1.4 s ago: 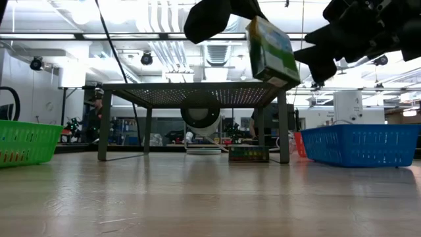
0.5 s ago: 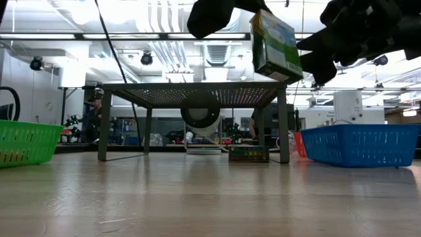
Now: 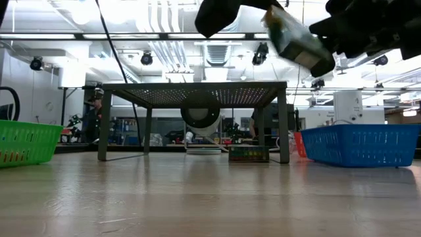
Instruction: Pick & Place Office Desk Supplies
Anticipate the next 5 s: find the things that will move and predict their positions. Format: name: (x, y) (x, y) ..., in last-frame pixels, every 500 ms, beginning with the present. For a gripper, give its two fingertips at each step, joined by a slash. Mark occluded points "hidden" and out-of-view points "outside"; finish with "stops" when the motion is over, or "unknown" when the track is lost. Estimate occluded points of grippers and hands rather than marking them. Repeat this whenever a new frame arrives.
green carton with barcode: (296, 40) (295, 41) (294, 43) (293, 44) (292, 44) (292, 43) (292, 44) (295, 46) (296, 47) (301, 33) (310, 16)
robot's left gripper: (275, 3)/(275, 4) (281, 1)/(281, 2) (280, 2)/(280, 3) (280, 3)/(280, 5) (280, 3)/(279, 6) (280, 3)/(279, 6) (280, 5)/(280, 8) (283, 2)/(281, 14) outside/(282, 13) outside/(265, 7) outside
robot's right gripper: (306, 31)/(290, 49) (306, 31)/(291, 47) (303, 35)/(293, 44) (300, 37)/(295, 43) (300, 37)/(295, 43) (300, 37)/(295, 43) (300, 37)/(294, 43) (300, 37)/(294, 42) (300, 37)/(295, 42) (300, 36)/(295, 42) (312, 8)/(307, 16)

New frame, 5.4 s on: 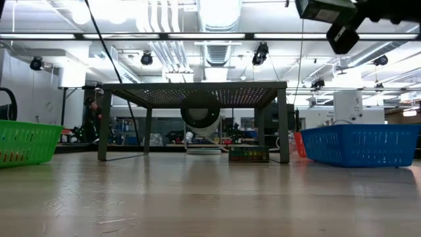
green carton with barcode: (324, 1) (337, 39) (347, 70) (372, 90) (375, 109) (372, 124) (368, 134) stops
robot's left gripper: outside outside outside outside (193, 7)/(198, 7) (191, 10)/(196, 10) (190, 11)/(195, 11) (185, 19)/(185, 20) (190, 18)/(193, 16) (162, 6)/(162, 1) (137, 4)/outside
robot's right gripper: outside (333, 33)/(335, 40) (337, 61)/(341, 66) (357, 82)/(363, 86) (360, 105)/(369, 107) (362, 115)/(374, 117) (351, 101)/(367, 106) (299, 2)/(303, 17) outside outside outside

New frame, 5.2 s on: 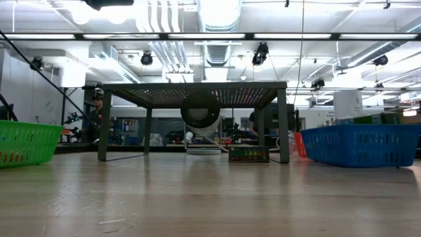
robot's left gripper: (134, 2)/outside (132, 18)/(128, 14) (132, 7)/outside outside outside outside outside outside outside outside (95, 5)/outside
robot's right gripper: outside outside outside outside outside outside outside outside outside (213, 7)/(226, 16) (194, 55)/(209, 64)

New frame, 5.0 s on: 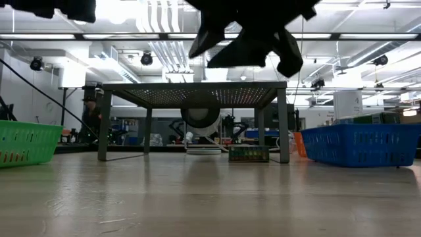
robot's left gripper: (95, 5)/outside (90, 20)/(64, 16) stops
robot's right gripper: (194, 55)/(209, 64) (200, 39)/(214, 47) (200, 39)/(214, 47) (199, 60)/(213, 68) (197, 116)/(215, 121) (205, 126)/(225, 129) (207, 144)/(227, 147) (191, 148)/(215, 153) (204, 131)/(227, 137) (215, 143)/(237, 149) (224, 156)/(245, 162)

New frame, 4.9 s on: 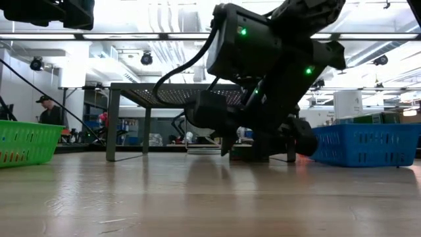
crayon box with coloured dots: (249, 154) (249, 154) (248, 154) (247, 154) (239, 155) (234, 155) (232, 155) (231, 156) (230, 159) (282, 168) (319, 173)
robot's right gripper: (224, 154)/(246, 159) (212, 161)/(235, 166) (211, 136)/(232, 138) (218, 144)/(238, 141) (211, 146)/(232, 146) (196, 112)/(219, 116) (214, 112)/(234, 114) (214, 144)/(234, 144) (210, 150)/(233, 152) (259, 141)/(285, 151) (270, 79)/(294, 96)

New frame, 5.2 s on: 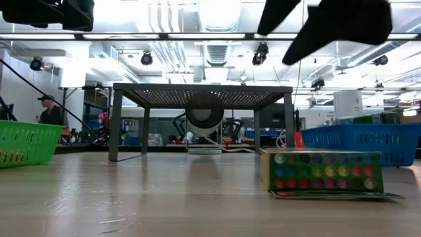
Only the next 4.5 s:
crayon box with coloured dots: (320, 173) (320, 173) (320, 173) (318, 173) (316, 172) (309, 156) (298, 146) (293, 178) stops
robot's right gripper: (268, 39)/(289, 63) (352, 47)/(340, 76) (350, 135)/(332, 119) (351, 159)/(338, 144) (343, 171)/(338, 163) (335, 152)/(335, 152) (305, 69)/(305, 69) (300, 0)/(300, 0) (313, 16)/(313, 16) (311, 25)/(310, 25)

